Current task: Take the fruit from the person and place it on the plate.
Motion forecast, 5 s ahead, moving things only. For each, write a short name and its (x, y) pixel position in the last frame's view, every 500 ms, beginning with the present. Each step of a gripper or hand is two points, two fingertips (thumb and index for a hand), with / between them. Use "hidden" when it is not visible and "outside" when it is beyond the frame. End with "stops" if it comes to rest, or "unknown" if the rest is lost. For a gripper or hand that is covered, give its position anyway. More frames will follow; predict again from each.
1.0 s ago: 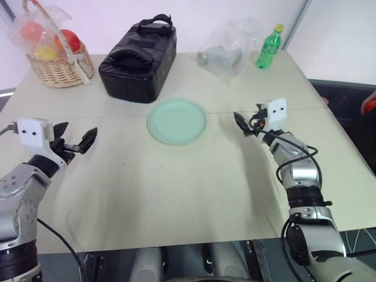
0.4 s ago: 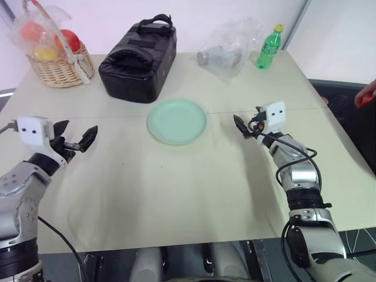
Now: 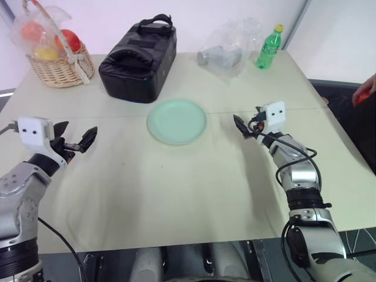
red-yellow pomegranate: (364, 99) (264, 49) (147, 79) (147, 78) (148, 77) (146, 81) (146, 84) (148, 85) (152, 90) (168, 107) (180, 118)
left gripper: (69, 122)/(97, 126) (69, 122)/(98, 126) (69, 122)/(98, 126) (91, 106)/(117, 114) (119, 86)/(142, 98) (134, 72)/(157, 85) (139, 75)/(163, 88) (142, 77)/(164, 89) (148, 82)/(168, 93) (167, 97)/(180, 106) (167, 88)/(185, 102)
right gripper: (233, 114)/(256, 107) (233, 115)/(255, 107) (233, 115)/(255, 107) (219, 121)/(238, 107) (205, 129)/(219, 107) (202, 129)/(216, 107) (203, 126)/(218, 105) (204, 127)/(219, 106) (204, 130)/(220, 109) (206, 137)/(222, 116) (207, 140)/(224, 120)
person's hand: (355, 101)/(354, 105) (247, 47)/(253, 54) (143, 62)/(151, 83) (142, 61)/(151, 83) (144, 59)/(154, 83) (140, 63)/(154, 88) (139, 64)/(156, 89) (152, 68)/(166, 87) (188, 76)/(197, 87) (283, 95)/(289, 101) (340, 107)/(345, 110)

